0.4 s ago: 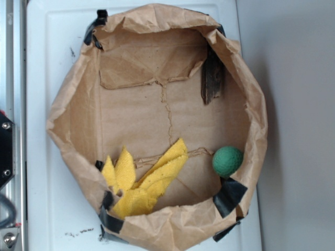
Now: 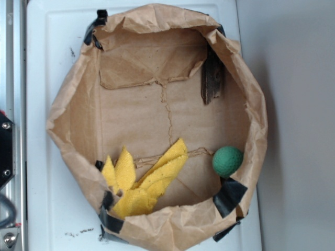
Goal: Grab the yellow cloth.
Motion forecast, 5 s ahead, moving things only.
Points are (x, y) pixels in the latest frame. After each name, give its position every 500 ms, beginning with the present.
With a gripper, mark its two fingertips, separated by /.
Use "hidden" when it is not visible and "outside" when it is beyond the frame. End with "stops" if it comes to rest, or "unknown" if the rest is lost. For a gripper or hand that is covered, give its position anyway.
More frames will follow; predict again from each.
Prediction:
yellow cloth: (140, 184) (140, 184) (140, 184) (140, 184) (140, 184) (140, 184) (140, 184) (141, 184) (140, 184) (141, 183) (144, 177)
black robot gripper: outside outside (205, 81)/(240, 139) (192, 88)/(225, 145) (169, 100)/(201, 156) (147, 113)/(178, 166) (131, 138)/(156, 191) (119, 163)/(140, 207) (129, 168)/(146, 201) (131, 178)/(139, 197) (134, 165)/(142, 180)

